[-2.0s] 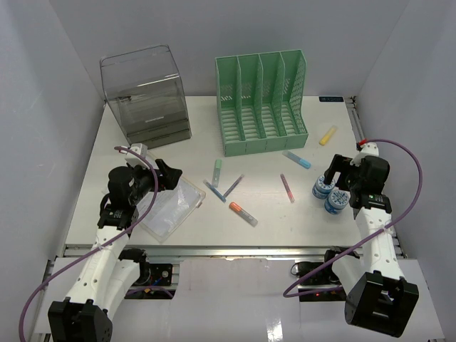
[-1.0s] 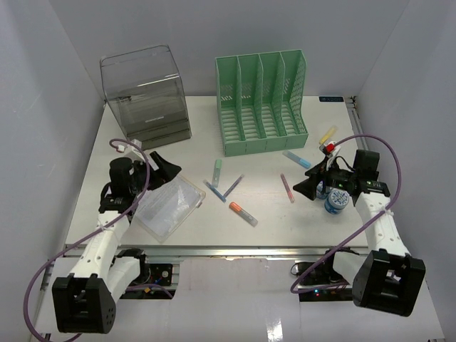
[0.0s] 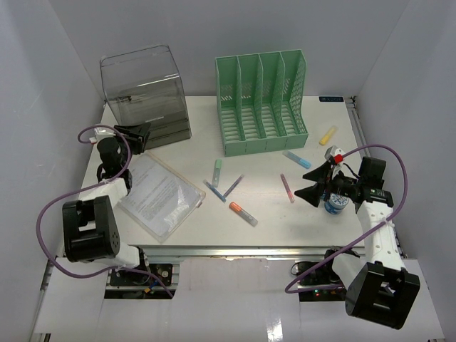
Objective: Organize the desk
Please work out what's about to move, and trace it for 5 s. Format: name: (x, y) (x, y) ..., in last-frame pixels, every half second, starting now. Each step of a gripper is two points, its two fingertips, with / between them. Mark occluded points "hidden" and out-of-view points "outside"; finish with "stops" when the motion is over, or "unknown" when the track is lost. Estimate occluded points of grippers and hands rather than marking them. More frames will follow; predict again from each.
robot's left gripper: (148, 132)/(149, 123) (149, 125)/(149, 119) (150, 121)/(150, 117) (150, 119)/(150, 118) (148, 120)/(148, 119) (148, 120)/(148, 119) (147, 119)/(147, 118) (147, 119)/(147, 118) (146, 125)/(145, 116) (145, 143)/(145, 135) (147, 151)/(148, 144)
robot's right gripper: (294, 191)/(302, 176) (295, 191)/(303, 176) (295, 191)/(303, 176) (296, 191)/(304, 176) (275, 195)/(280, 178) (205, 132)/(212, 120) (189, 123)/(194, 116) (176, 111)/(182, 104) (176, 111)/(181, 104) (177, 112)/(181, 106) (177, 107)/(180, 101)

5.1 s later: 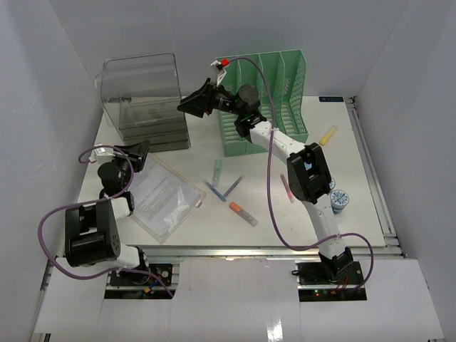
blue jar with patterned lid: (323, 187) hidden hidden (323, 187) (323, 187) (323, 187) (323, 187) (318, 184) (305, 170) hidden (156, 115)
robot's left gripper: (147, 147)/(148, 141) (138, 124)/(139, 120) (134, 115)/(135, 111) (129, 105)/(130, 102) (128, 101)/(129, 98) (129, 102)/(129, 98) (130, 102)/(130, 98) (130, 102)/(130, 98) (130, 98)/(129, 94) (129, 95)/(128, 90) (128, 90)/(127, 85)
robot's right gripper: (177, 107)/(179, 102) (178, 105)/(180, 100) (184, 114)/(186, 109) (233, 133)/(243, 122) (301, 169)/(318, 155) (318, 188)/(337, 175) (314, 191)/(330, 179) (316, 189)/(329, 180) (281, 167)/(287, 150) (198, 164)/(191, 145) (161, 132)/(157, 116)

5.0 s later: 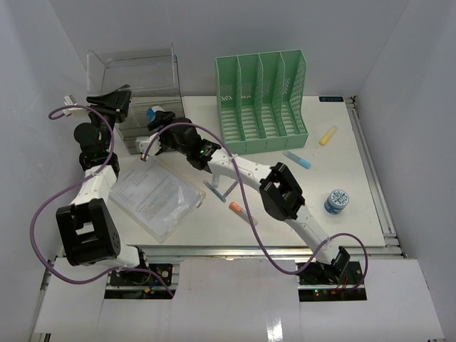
blue jar with patterned lid: (156, 115) (167, 101) (173, 105) stops
blue jar with patterned lid: (336, 202) (336, 202) (336, 202) hidden (336, 202) (336, 202) (338, 201) (341, 201) (340, 201) (336, 201) (326, 197)
robot's right gripper: (160, 128)/(157, 112) (170, 111)/(170, 94) (169, 123)/(167, 101) (217, 184)/(206, 157) (319, 192)/(335, 174) (332, 204)/(350, 192) (328, 198)/(346, 187) (334, 197)/(353, 185) (330, 204)/(350, 196) (332, 205)/(347, 199) (293, 188)/(300, 171)

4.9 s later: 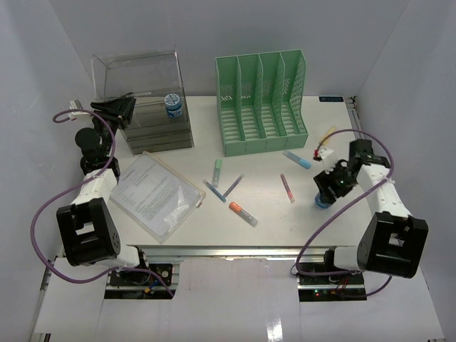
blue jar with patterned lid: (326, 197) hidden (161, 126) (156, 103) (154, 113) stops
robot's left gripper: (133, 98)/(131, 93) (134, 98)/(132, 93) (134, 97)/(132, 91) (134, 96)/(132, 91) (134, 96)/(132, 91) (135, 97)/(133, 92) (146, 131)/(145, 124) (156, 155)/(156, 144) (157, 146)/(157, 138) (158, 138)/(157, 135) (158, 142)/(158, 141)
robot's right gripper: (320, 201)/(333, 190) (231, 163)/(230, 143) (173, 142)/(169, 126) (160, 112)/(161, 96) (162, 121)/(161, 103) (176, 134)/(171, 112) (232, 189)/(224, 163) (262, 183)/(266, 156) (268, 196)/(272, 171) (269, 197)/(274, 173) (270, 199)/(276, 175)

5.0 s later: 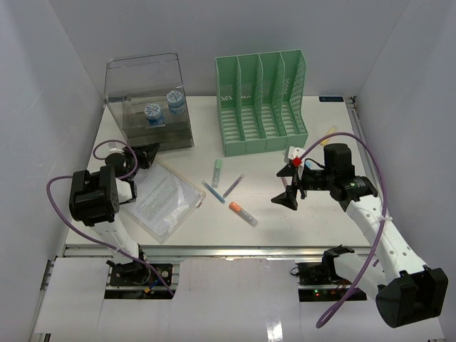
green highlighter: (217, 173) (217, 173) (217, 173) (217, 173) (217, 173) (217, 173) (217, 172) (204, 160) (171, 150) (167, 148) (171, 144)
robot's left gripper: (158, 144)/(158, 144) (160, 159)/(160, 150) (156, 167)/(160, 155) (205, 172)/(219, 168) (215, 162)/(230, 166) (213, 167)/(224, 170) (215, 170)/(221, 172) (210, 166)/(216, 166) (169, 149)/(171, 144) (161, 145)/(161, 133) (162, 143)/(167, 126)
robot's right gripper: (271, 199)/(276, 175) (272, 199)/(278, 177) (276, 197)/(286, 180) (283, 195)/(294, 179) (288, 191)/(301, 176) (289, 191)/(302, 175) (290, 191)/(302, 175) (290, 191)/(302, 175) (290, 192)/(302, 176) (290, 193)/(301, 177) (273, 208)/(279, 190)

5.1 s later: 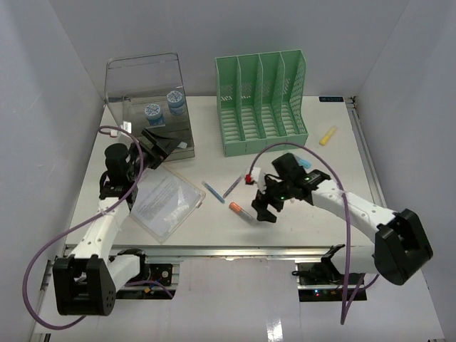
orange highlighter: (243, 214) (243, 214) (243, 214) (244, 214) hidden (165, 144) (167, 151) stops
robot's left gripper: (169, 150)/(179, 140) (167, 172)/(183, 175) (156, 172)/(175, 174) (152, 172)/(172, 174) (136, 176)/(157, 171) (132, 175)/(154, 170) (142, 172)/(163, 171) (155, 172)/(174, 175) (156, 173)/(175, 175) (165, 174)/(180, 177) (178, 182)/(185, 180)
robot's right gripper: (258, 218)/(263, 199) (238, 223)/(249, 203) (242, 214)/(244, 210) (228, 194)/(228, 188) (174, 138)/(173, 131) (162, 143)/(162, 120) (200, 148)/(198, 121) (294, 158)/(309, 149) (295, 165)/(311, 157) (298, 166)/(306, 161) (300, 167)/(304, 164)

